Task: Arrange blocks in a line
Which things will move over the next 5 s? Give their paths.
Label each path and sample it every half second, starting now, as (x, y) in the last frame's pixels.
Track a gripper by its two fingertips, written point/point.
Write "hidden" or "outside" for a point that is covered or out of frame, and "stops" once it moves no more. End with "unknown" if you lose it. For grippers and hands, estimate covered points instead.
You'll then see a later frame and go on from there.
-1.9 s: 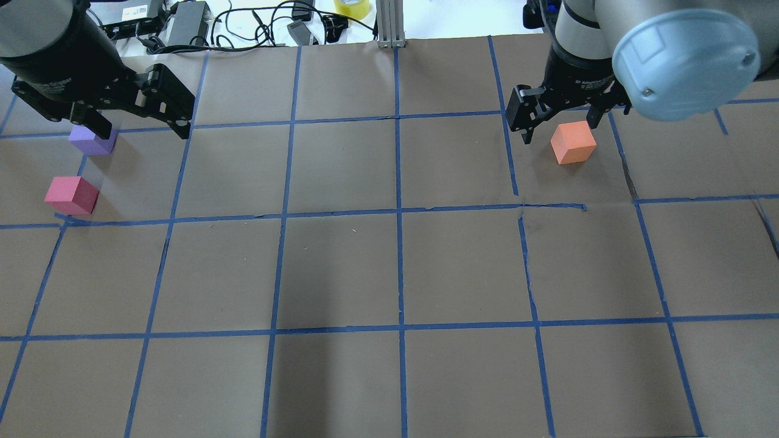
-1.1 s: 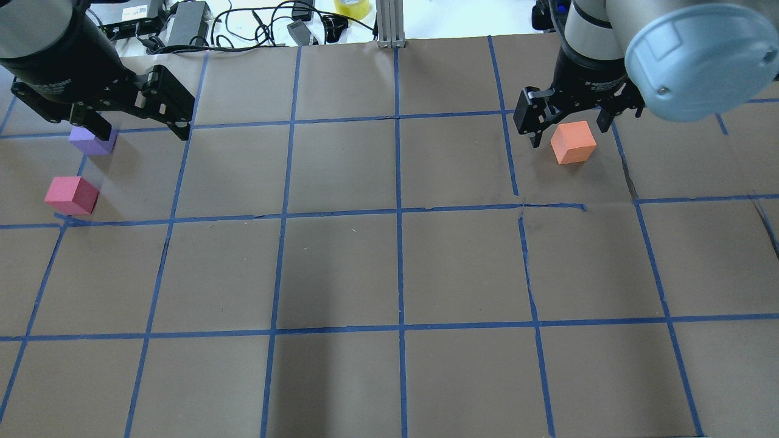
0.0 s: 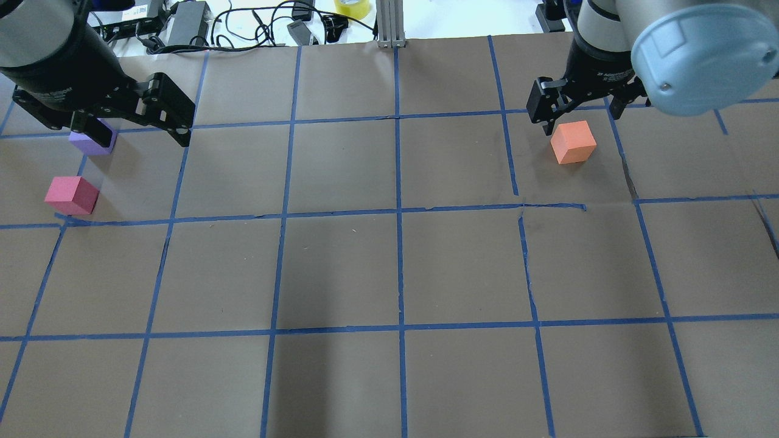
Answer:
orange block: (573, 142) (573, 142) (573, 142) (573, 142) (573, 142) (572, 135) (552, 127) (457, 124) (394, 145) (377, 155) (371, 160)
robot's left gripper: (113, 142)/(185, 141) (113, 143)/(186, 141) (114, 143)/(186, 141) (112, 142)/(184, 141) (112, 142)/(184, 140) (112, 142)/(184, 140) (112, 142)/(184, 140) (112, 142)/(184, 140) (112, 141)/(184, 140) (124, 132)/(192, 131) (131, 116)/(197, 115)
robot's right gripper: (549, 129)/(610, 115) (561, 101)/(612, 90) (566, 109)/(611, 102) (555, 126)/(596, 118) (553, 135)/(592, 127) (560, 131)/(583, 125) (513, 105)/(538, 101) (431, 119)/(455, 116) (379, 138)/(402, 136) (362, 149)/(385, 147) (354, 138)/(391, 138)

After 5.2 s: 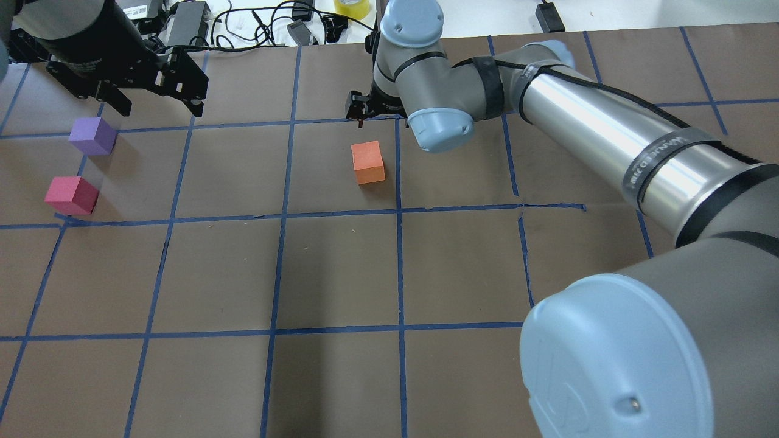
orange block: (368, 162) (368, 162) (368, 162) (368, 162) (368, 162) (368, 162) (368, 162) (368, 162) (364, 157) (313, 140) (244, 130)
robot's left gripper: (132, 111)/(198, 111) (160, 113)/(219, 113) (205, 153)/(254, 153) (232, 154)/(276, 152) (299, 142)/(342, 137) (344, 146)/(385, 142) (347, 153)/(387, 149) (349, 159)/(382, 154) (352, 155)/(375, 151) (302, 135)/(325, 130) (221, 122)/(245, 118)
robot's right gripper: (367, 121)/(409, 122) (452, 118)/(502, 117) (488, 109)/(544, 105) (494, 91)/(552, 88) (500, 82)/(559, 80) (501, 87)/(560, 85) (501, 90)/(560, 87) (506, 94)/(564, 85) (512, 112)/(570, 103) stops

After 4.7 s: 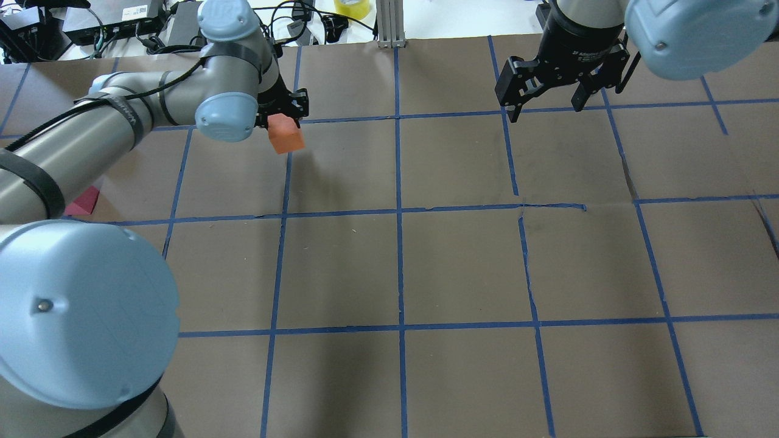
orange block: (286, 133) (216, 129) (141, 136) (74, 156) (68, 152) (67, 151) (71, 155) (76, 160) (81, 163) stops
robot's left gripper: (272, 129)/(295, 124) (184, 121)/(208, 117) (95, 138)/(119, 137) (63, 153)/(87, 150) (57, 145)/(80, 144) (58, 145)/(81, 145) (62, 149)/(84, 149) (70, 155)/(91, 155) stops

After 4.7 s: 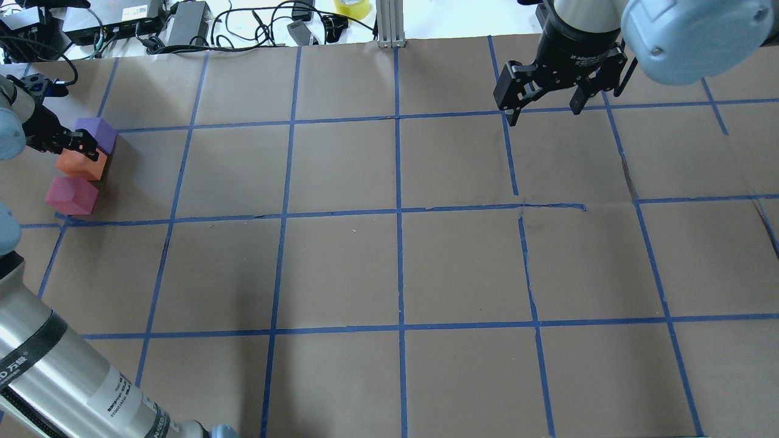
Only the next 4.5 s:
robot's left gripper: (73, 156)/(94, 157) (75, 159)/(97, 160) (60, 157)/(98, 158) (32, 133)/(74, 135) outside/(40, 112) (4, 105)/(62, 104) (89, 101)/(148, 88) (176, 118)/(238, 109) (168, 117)/(232, 111) (165, 118)/(229, 116)
robot's right gripper: (513, 120)/(572, 110) (514, 121)/(573, 110) (515, 120)/(573, 110) (514, 121)/(573, 110) (515, 121)/(574, 110) (522, 115)/(581, 105) (534, 112)/(595, 103) (534, 117)/(594, 109) (534, 121)/(594, 112) (533, 126)/(594, 118)

